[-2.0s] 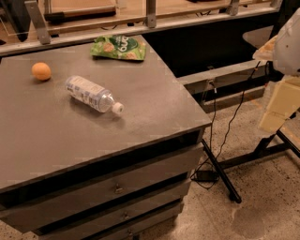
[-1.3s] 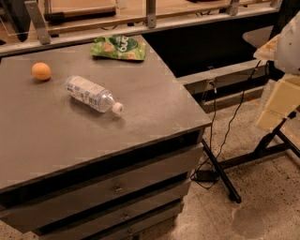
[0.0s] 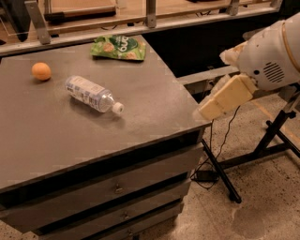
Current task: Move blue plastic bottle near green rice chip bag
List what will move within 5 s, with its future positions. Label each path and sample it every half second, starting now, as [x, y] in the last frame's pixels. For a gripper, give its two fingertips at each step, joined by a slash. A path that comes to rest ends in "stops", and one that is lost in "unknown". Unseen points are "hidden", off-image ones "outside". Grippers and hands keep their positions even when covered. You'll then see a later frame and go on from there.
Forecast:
robot gripper: [195, 117]/[221, 55] [176, 120]/[209, 62] [154, 123]/[192, 68] [130, 125]/[172, 72] [106, 127]/[153, 76] [104, 127]/[149, 77] [101, 127]/[146, 78] [93, 125]/[135, 79] [87, 121]/[123, 82] [84, 115]/[109, 86] [91, 105]/[109, 86]

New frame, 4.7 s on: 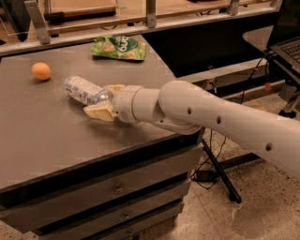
clear plastic bottle with blue label: [92, 95] [97, 91] [110, 85] [125, 77] [137, 74] [137, 70] [137, 68] [136, 66] [134, 65] stops
robot gripper: [85, 110]/[105, 88] [94, 103]/[112, 86] [106, 97]/[125, 82] [120, 91]/[141, 77] [131, 87]/[152, 74] [131, 81]/[152, 69] [131, 78]/[152, 66] [130, 76]/[150, 65] [128, 75]/[147, 63] [124, 74]/[146, 61] [118, 76]/[149, 58]

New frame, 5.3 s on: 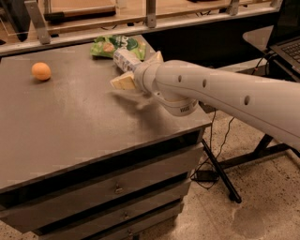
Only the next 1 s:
robot gripper: [112, 83]/[159, 53] [114, 83]/[165, 51] [119, 86]/[174, 53]

